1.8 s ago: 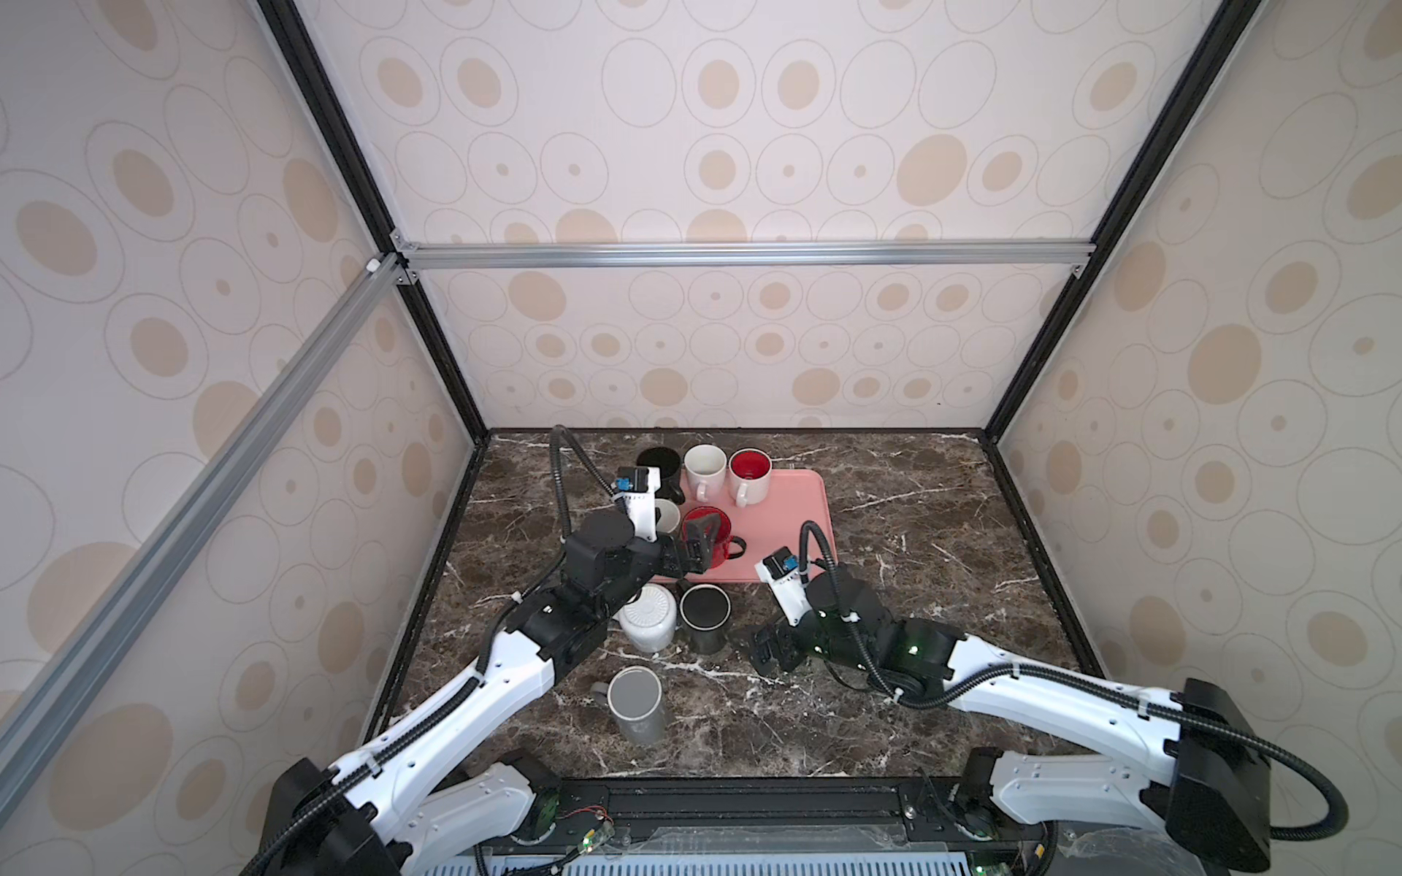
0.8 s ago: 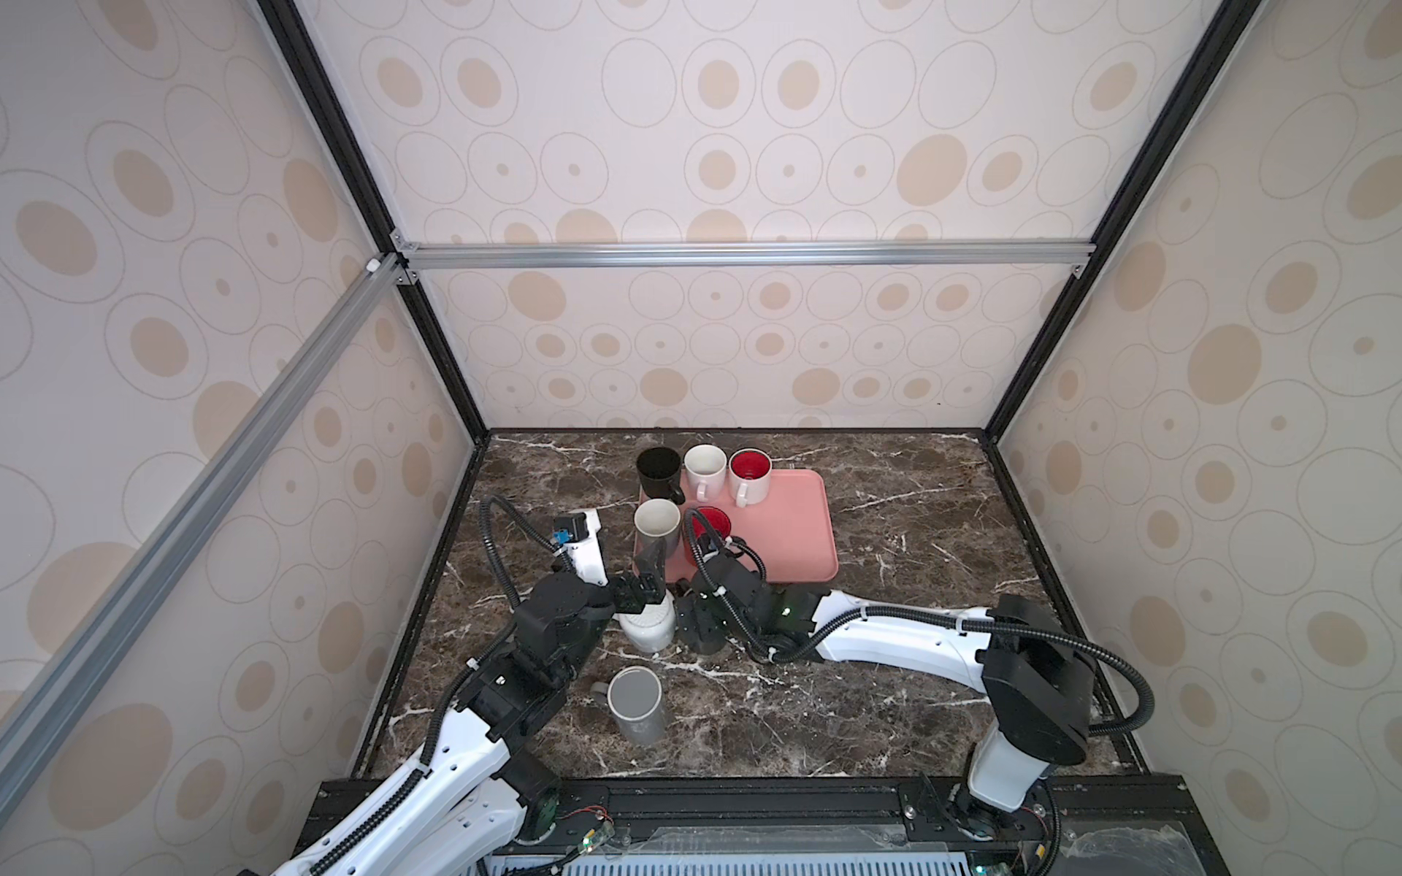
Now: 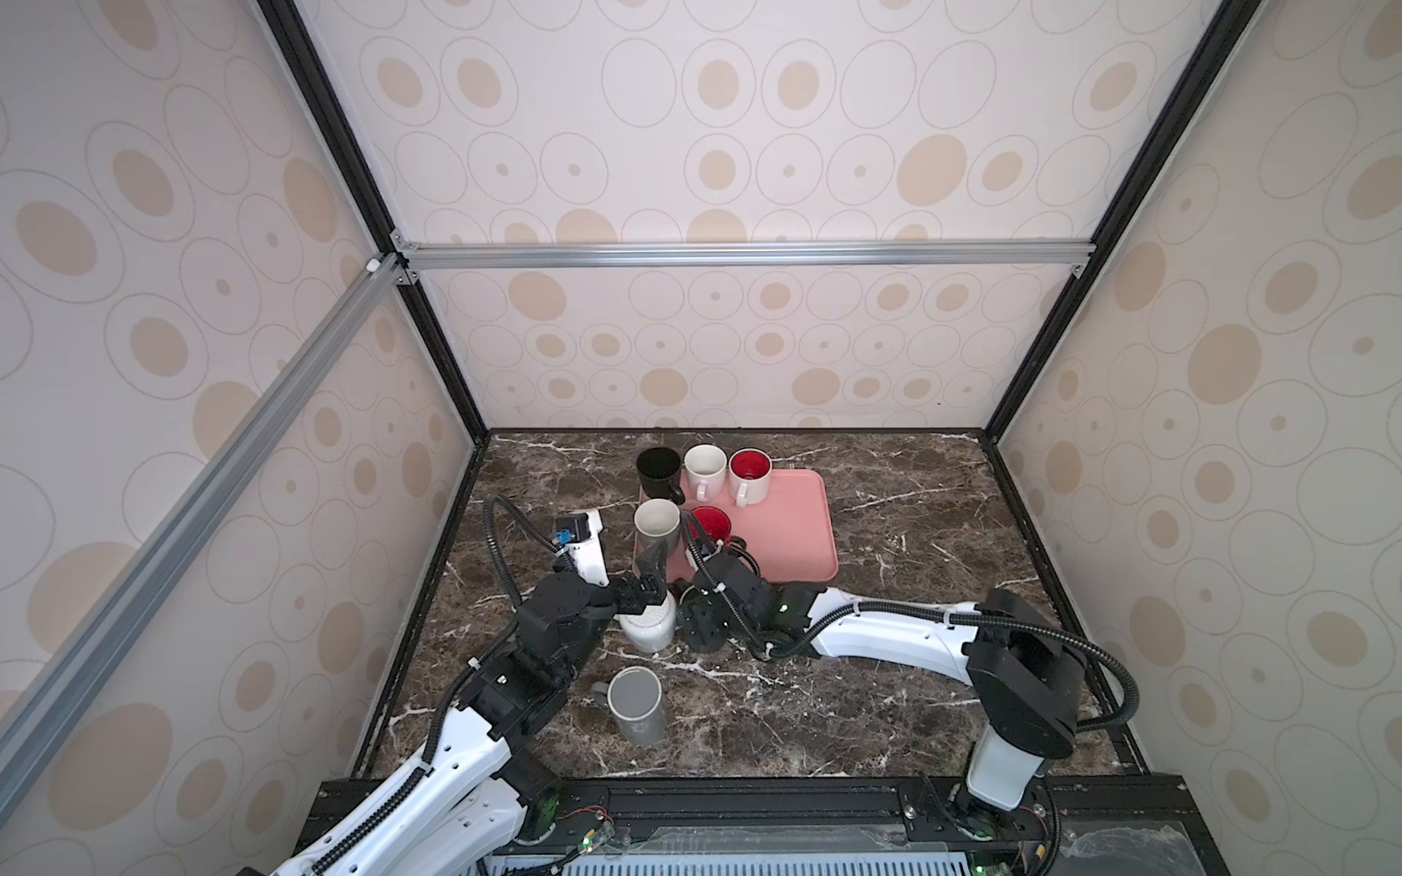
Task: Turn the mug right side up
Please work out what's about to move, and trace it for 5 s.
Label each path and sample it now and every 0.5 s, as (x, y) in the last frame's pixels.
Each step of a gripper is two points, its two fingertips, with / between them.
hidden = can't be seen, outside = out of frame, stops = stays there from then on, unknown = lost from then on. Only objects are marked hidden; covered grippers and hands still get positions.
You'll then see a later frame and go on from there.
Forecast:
black mug with white-ringed base: (703, 618) (737, 633) (766, 636) (780, 624) (785, 618) (790, 619) (794, 620) (792, 617) (788, 614) (781, 604) (764, 556)
robot's left gripper: (610, 544)/(664, 541) (627, 549)/(680, 549) (665, 558)/(712, 563) (711, 587)/(751, 597) (752, 607)/(778, 619) (764, 625)/(789, 639) (762, 627)/(781, 640) (766, 627)/(776, 634) (769, 627)/(775, 632) (763, 619)/(769, 623) (739, 584)/(745, 586)
robot's right gripper: (683, 614)/(722, 593) (727, 635)/(759, 609) (757, 661)/(798, 633) (803, 636)/(850, 627) (815, 623)/(863, 618) (828, 618)/(877, 614) (831, 616)/(880, 613) (832, 614)/(881, 611) (831, 613)/(880, 610) (830, 608)/(873, 603) (814, 606)/(844, 594)

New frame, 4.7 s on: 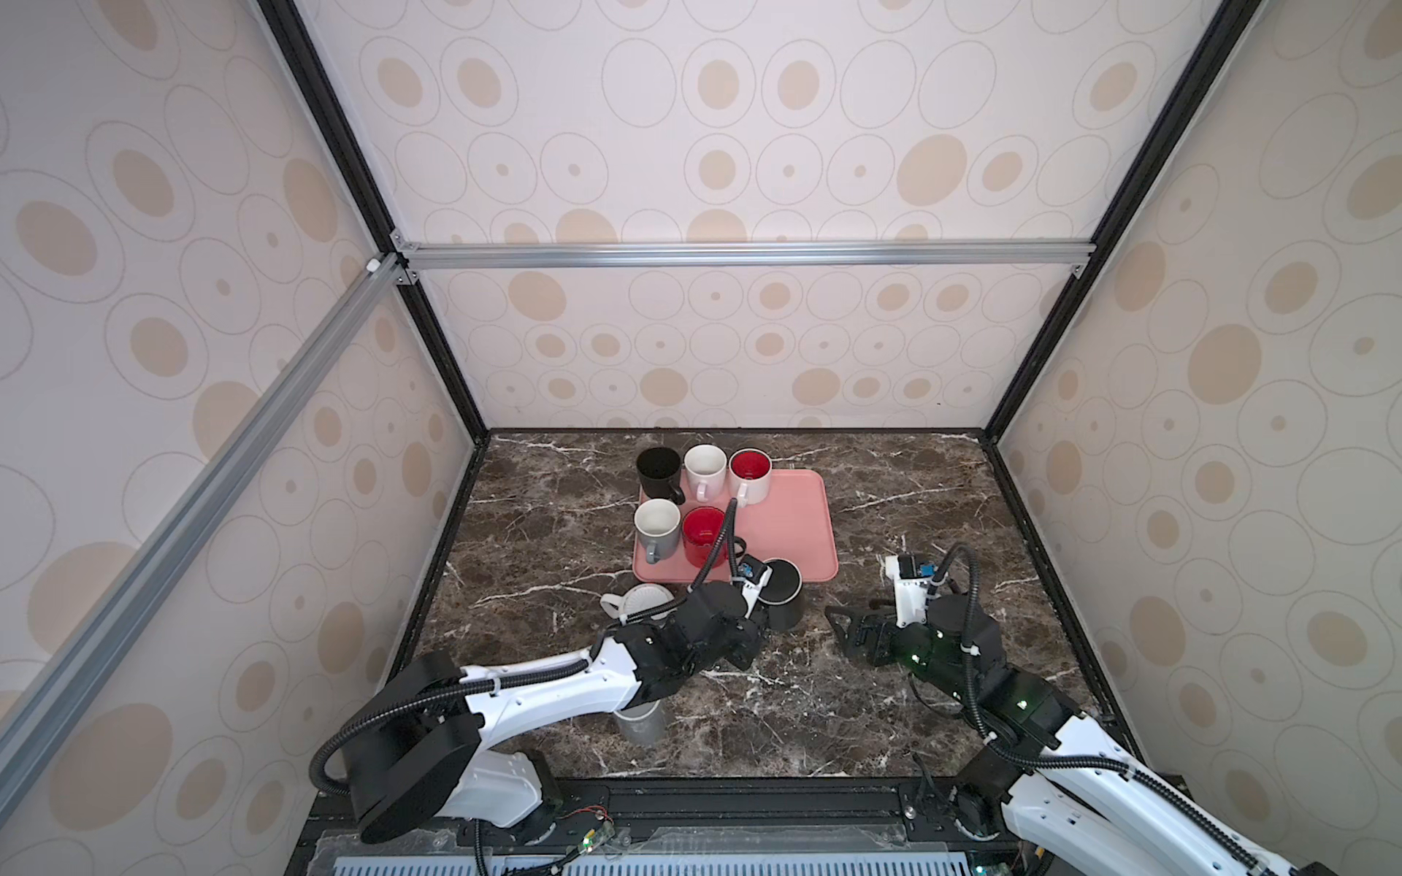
black mug with white-ringed base: (778, 596) (758, 537) (756, 508) (756, 502) (756, 503) (754, 514) (756, 536) (771, 528) (789, 514) (803, 490) (803, 485)
robot's left gripper: (758, 610)/(764, 614) (738, 565)/(745, 568) (736, 544)/(741, 548) (734, 539)/(738, 543) (733, 538)/(737, 543) (711, 523)/(734, 545) (667, 531)/(698, 551) (649, 544)/(685, 558) (644, 548)/(681, 561) stops
robot's right gripper: (828, 608)/(868, 601) (805, 601)/(829, 588) (784, 578)/(794, 558) (764, 552)/(765, 533) (755, 548)/(754, 544) (759, 556)/(760, 553) (774, 571)/(777, 569) (798, 560)/(803, 558) (807, 534)/(812, 531) (821, 503)/(825, 500) (816, 495)/(820, 493)

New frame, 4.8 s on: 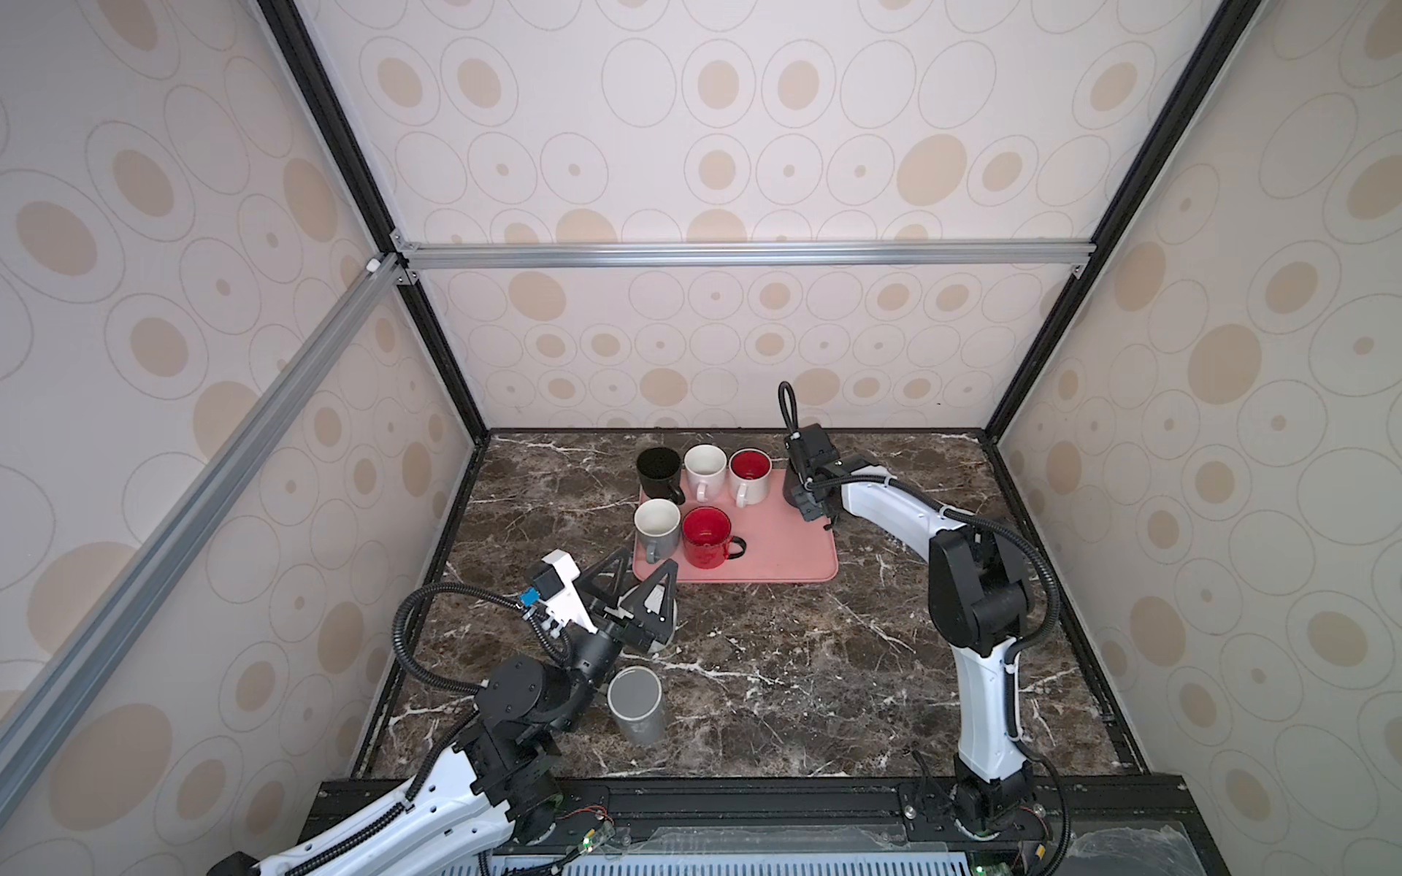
tall grey mug: (635, 705) (635, 705) (635, 705) (635, 705) (635, 705) (635, 705) (635, 705) (635, 705) (668, 705) (698, 695) (724, 668)
robot's left gripper: (635, 550)/(673, 563) (628, 552)/(667, 564) (624, 556)/(663, 566) (631, 559)/(673, 568) (640, 567)/(688, 573) (619, 580)/(671, 576) (581, 587)/(631, 572) (571, 590)/(619, 573) (576, 589)/(624, 573) (606, 586)/(657, 576) (625, 587)/(676, 582)
robot's right gripper: (819, 496)/(824, 494) (811, 496)/(823, 490) (802, 484)/(837, 472) (790, 510)/(828, 502) (750, 591)/(784, 571) (687, 680)/(717, 635) (638, 716)/(660, 658) (618, 724)/(636, 668) (627, 727)/(639, 675) (698, 713)/(713, 664) (723, 705)/(751, 654)

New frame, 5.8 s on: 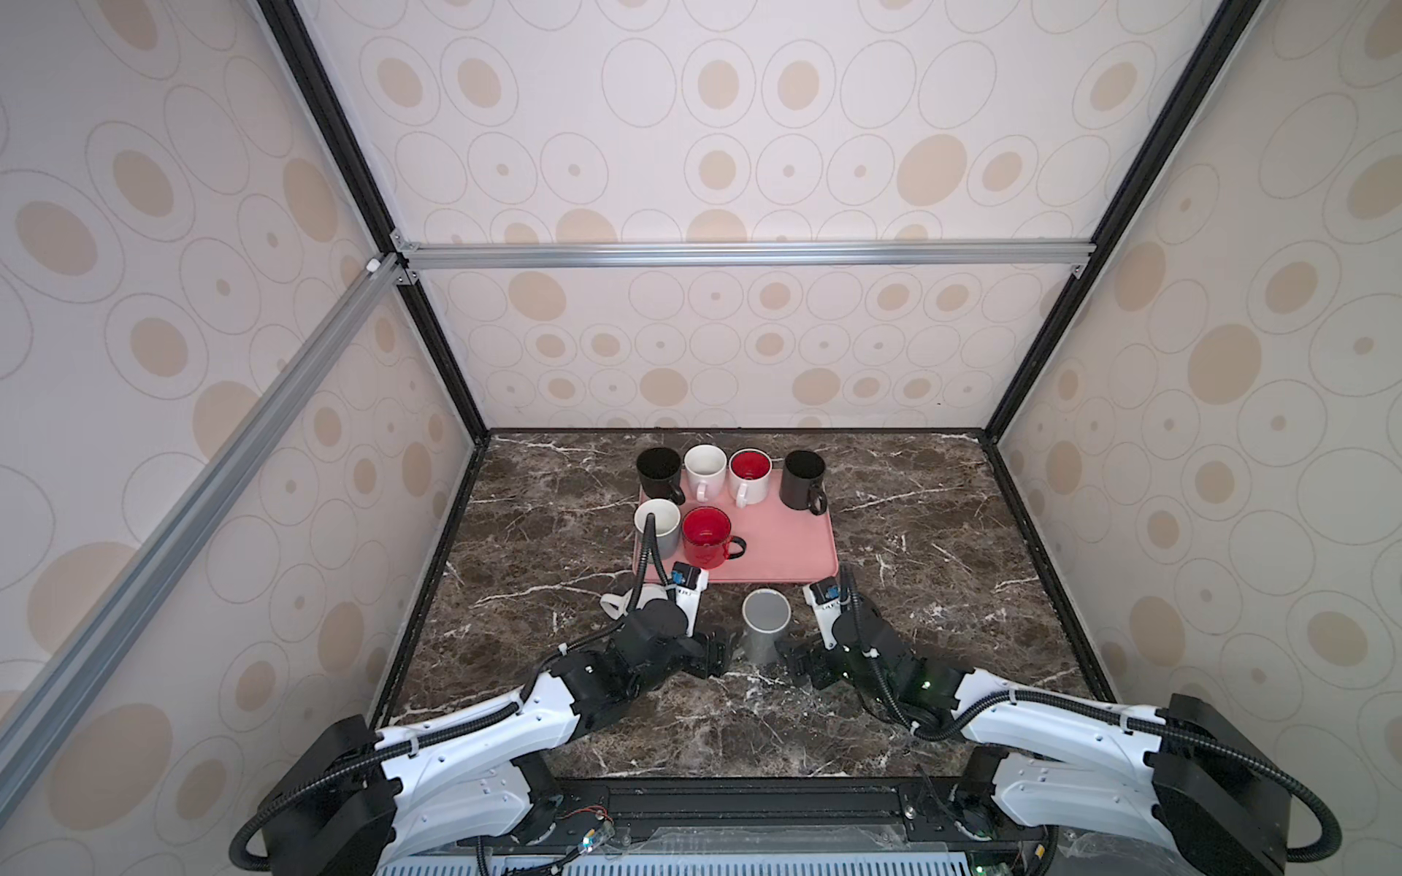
tall grey mug: (765, 626) (767, 622) (769, 618) (768, 614) (761, 602) (751, 587) (734, 537) (736, 519) (734, 519) (736, 521) (751, 537)
robot's left gripper: (702, 616)/(741, 626) (734, 622)/(758, 632) (740, 628)/(759, 638) (751, 631)/(756, 634) (752, 630)/(757, 633) (739, 609)/(744, 612) (724, 570)/(729, 573) (726, 558)/(730, 562) (723, 558)/(727, 562) (709, 541)/(731, 558) (668, 535)/(709, 552)
robot's right gripper: (779, 643)/(822, 622) (793, 631)/(837, 614) (802, 623)/(848, 609) (807, 623)/(854, 610) (809, 621)/(855, 608) (799, 615)/(836, 599) (773, 616)/(794, 592) (750, 582)/(755, 555) (745, 568)/(742, 555) (748, 561)/(748, 559) (777, 567)/(780, 564)

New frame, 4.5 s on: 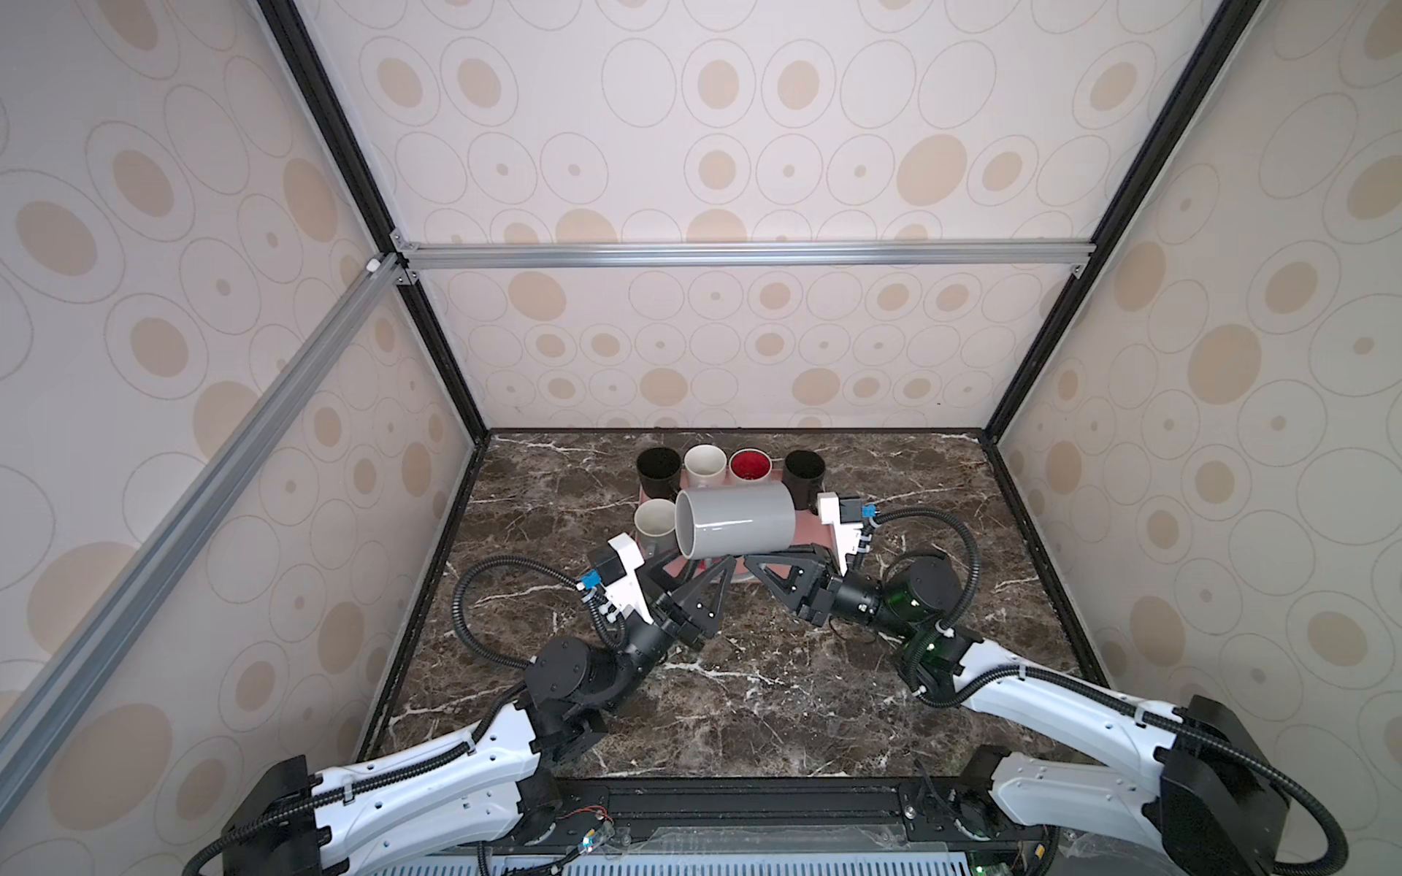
tall grey mug: (736, 521) (751, 537) (775, 537) (782, 523) (772, 536) stops
wide white mug: (646, 618) (646, 618) (646, 618) (646, 618) (646, 618) (646, 618) (646, 618) (646, 618) (646, 618) (646, 618) (684, 636)
robot's left gripper: (709, 541)/(731, 558) (668, 535)/(709, 552) (636, 554)/(681, 562) (620, 562)/(665, 567) (615, 565)/(660, 569) (615, 565)/(661, 569) (615, 566)/(661, 570) (620, 564)/(674, 560) (612, 581)/(653, 568) (621, 582)/(653, 573) (661, 612)/(690, 607)
robot's right gripper: (748, 561)/(748, 559) (777, 567)/(780, 564) (803, 556)/(808, 553) (793, 533)/(797, 530) (790, 548)/(794, 544) (780, 550)/(784, 547) (767, 542)/(797, 523) (775, 548)/(811, 531) (778, 557)/(813, 541) stops

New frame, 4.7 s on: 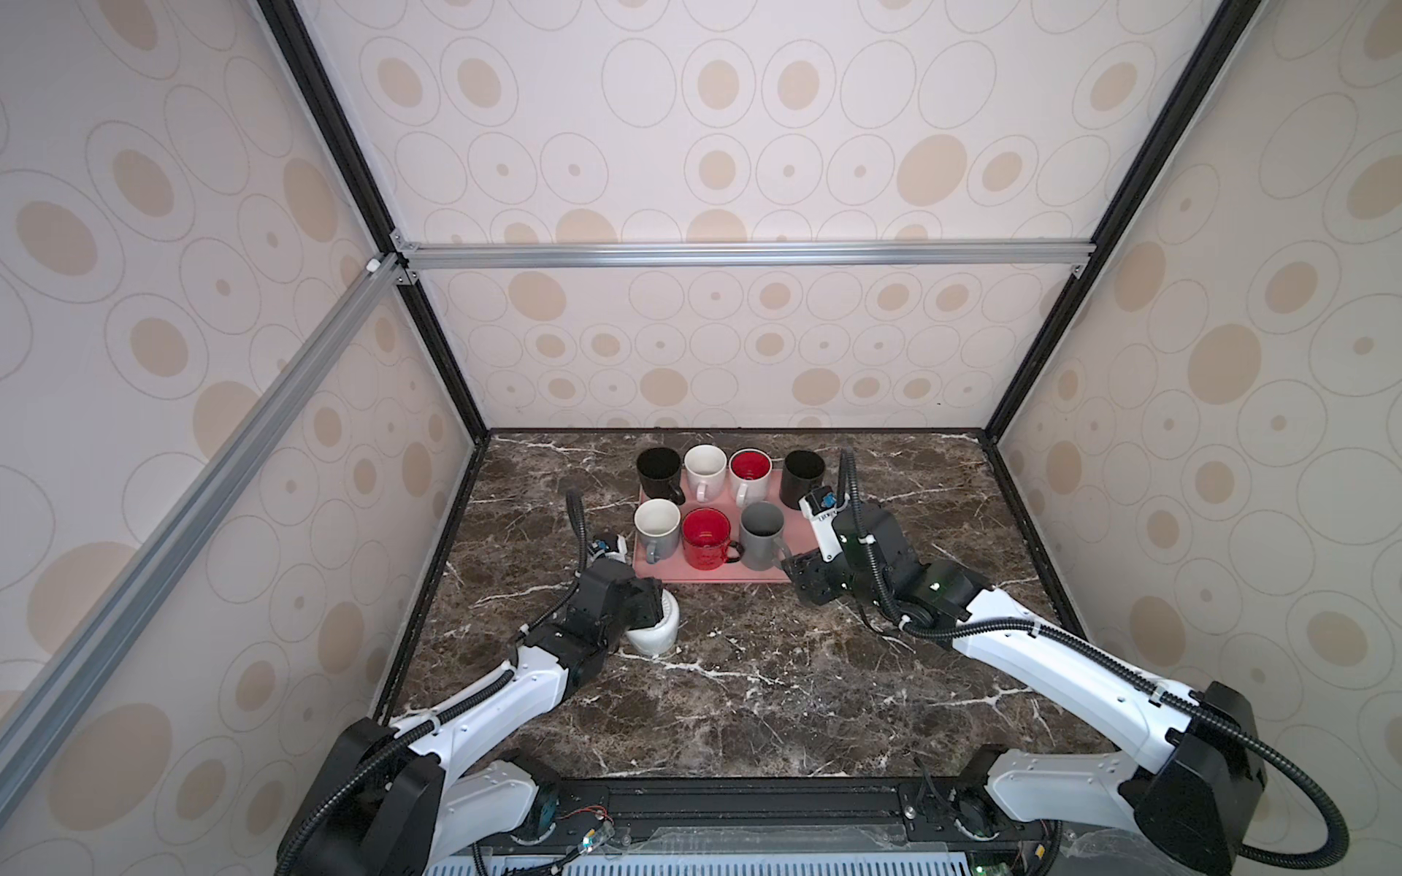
wide white mug: (651, 622) (713, 648) (734, 657) (735, 656) (739, 653) (739, 647) (737, 644) (734, 626) (719, 571) (714, 504) (726, 470)
robot's left gripper: (633, 591)/(663, 584) (695, 638)/(723, 636) (701, 656)/(733, 661) (704, 669)/(728, 679) (706, 672)/(722, 681) (716, 667)/(723, 671) (716, 661)/(723, 665) (714, 641)/(721, 644) (698, 592)/(705, 594) (693, 535)/(700, 537) (698, 507)/(704, 510)
robot's right gripper: (784, 564)/(820, 547) (784, 564)/(820, 547) (786, 566)/(822, 550) (785, 565)/(822, 549) (785, 565)/(822, 549) (785, 565)/(822, 549) (790, 563)/(827, 549) (793, 557)/(830, 545) (793, 558)/(824, 541) (772, 559)/(787, 538) (734, 560)/(732, 538)

